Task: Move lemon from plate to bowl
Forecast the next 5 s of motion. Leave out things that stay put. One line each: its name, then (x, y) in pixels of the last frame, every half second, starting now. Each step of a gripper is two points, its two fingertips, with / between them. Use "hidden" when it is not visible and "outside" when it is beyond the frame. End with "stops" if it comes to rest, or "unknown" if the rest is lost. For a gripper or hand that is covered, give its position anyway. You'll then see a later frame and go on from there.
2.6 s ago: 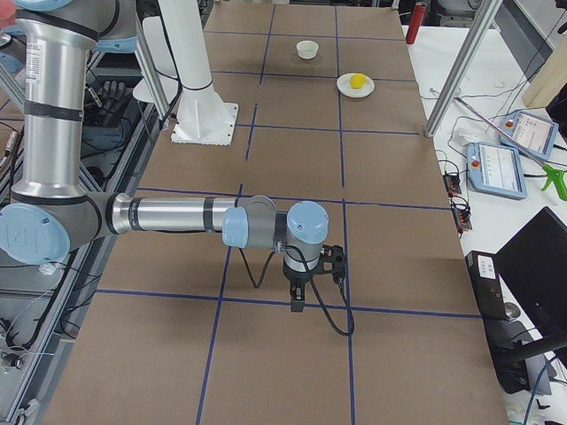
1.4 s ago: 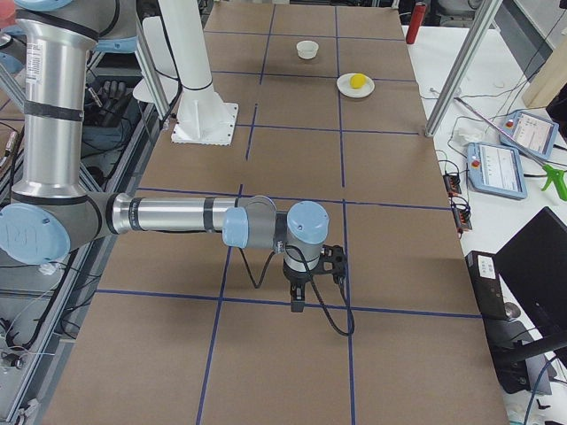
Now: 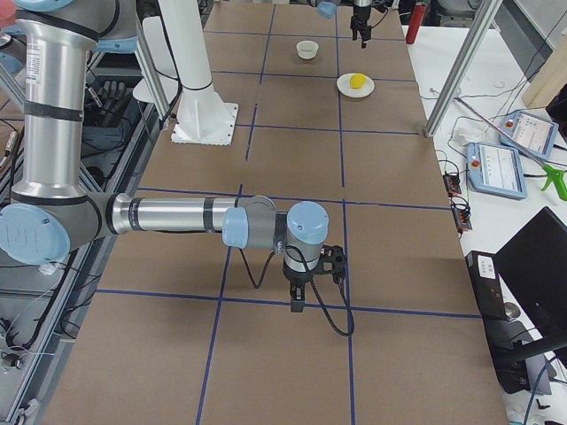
yellow lemon: (358, 81) (358, 81) (358, 81) (357, 81) (357, 72) (357, 63) (343, 50) (327, 36) (314, 31) (308, 39) (308, 44)
right gripper: (354, 40)/(364, 48) (353, 58)/(362, 66) (351, 75)/(361, 83) (352, 79)/(361, 86) (353, 70)/(360, 77) (354, 62)/(360, 69) (341, 49)/(345, 56) (325, 35)/(327, 43) (312, 30)/(313, 38) (307, 37)/(308, 45) (307, 41)/(308, 48)

